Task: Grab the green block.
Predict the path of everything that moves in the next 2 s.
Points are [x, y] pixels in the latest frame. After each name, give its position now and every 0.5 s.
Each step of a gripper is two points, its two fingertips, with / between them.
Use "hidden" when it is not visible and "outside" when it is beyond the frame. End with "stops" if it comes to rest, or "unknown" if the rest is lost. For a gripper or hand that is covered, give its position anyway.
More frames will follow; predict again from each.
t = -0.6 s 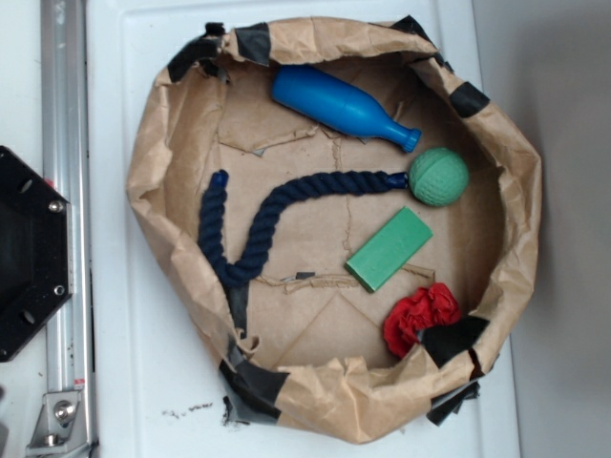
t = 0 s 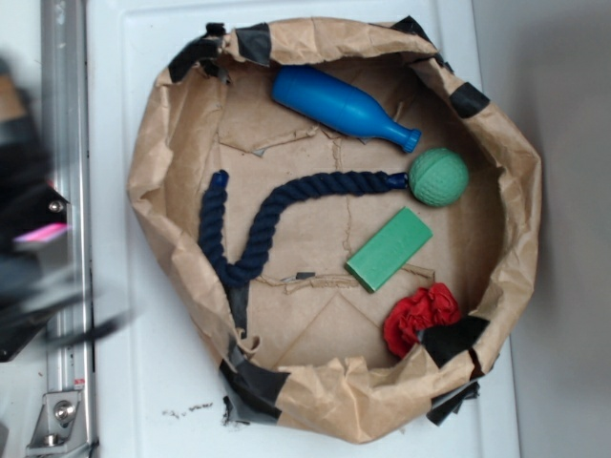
robot gripper: outside [320, 100]/[320, 186] [353, 162]/[353, 248] [393, 186]/[393, 265] [427, 203]/[427, 277]

